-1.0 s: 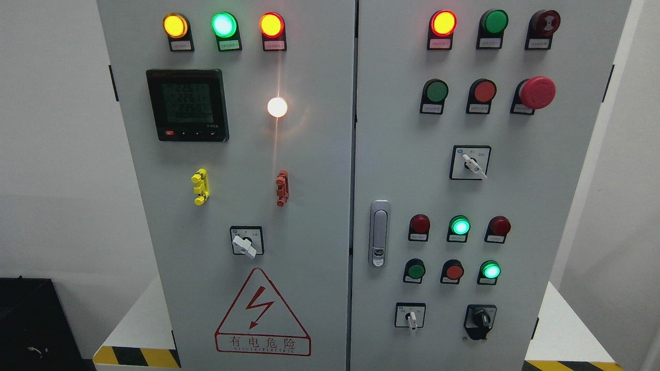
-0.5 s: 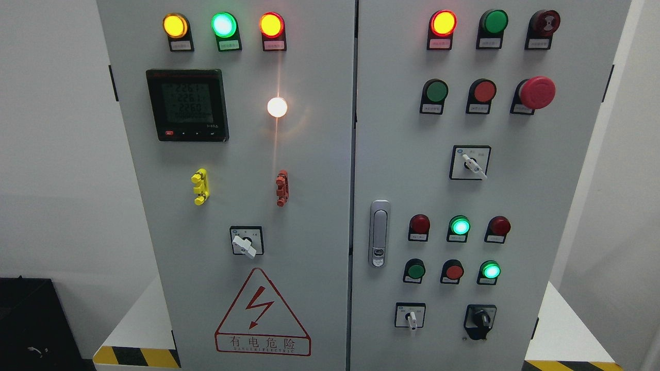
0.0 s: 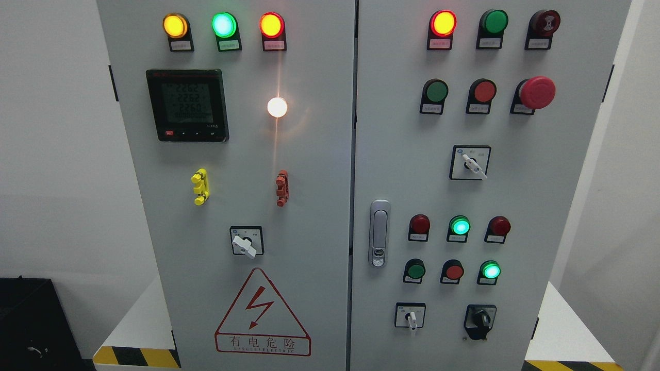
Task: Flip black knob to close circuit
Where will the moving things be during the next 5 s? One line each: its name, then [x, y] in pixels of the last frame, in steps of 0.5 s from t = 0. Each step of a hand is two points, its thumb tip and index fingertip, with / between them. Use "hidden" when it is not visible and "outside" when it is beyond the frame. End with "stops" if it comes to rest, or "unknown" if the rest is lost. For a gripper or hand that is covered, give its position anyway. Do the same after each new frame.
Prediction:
right robot hand: outside outside outside outside outside outside outside [455, 349]/[494, 350] [459, 335]/[498, 336] [465, 331]/[504, 332] [471, 331]/[510, 334]

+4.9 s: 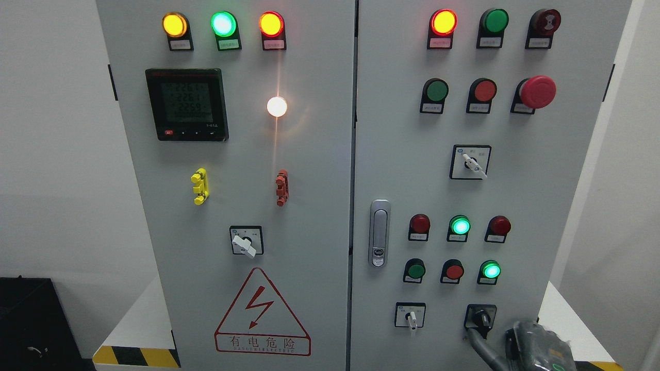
right robot hand: [471, 331]/[510, 334] [471, 331]/[510, 334] [471, 331]/[510, 334] [475, 332]/[516, 335] [481, 334]/[521, 335] [484, 333]/[523, 334] [482, 333]/[522, 334] [480, 341]/[519, 344] [469, 352]/[504, 356] outside outside

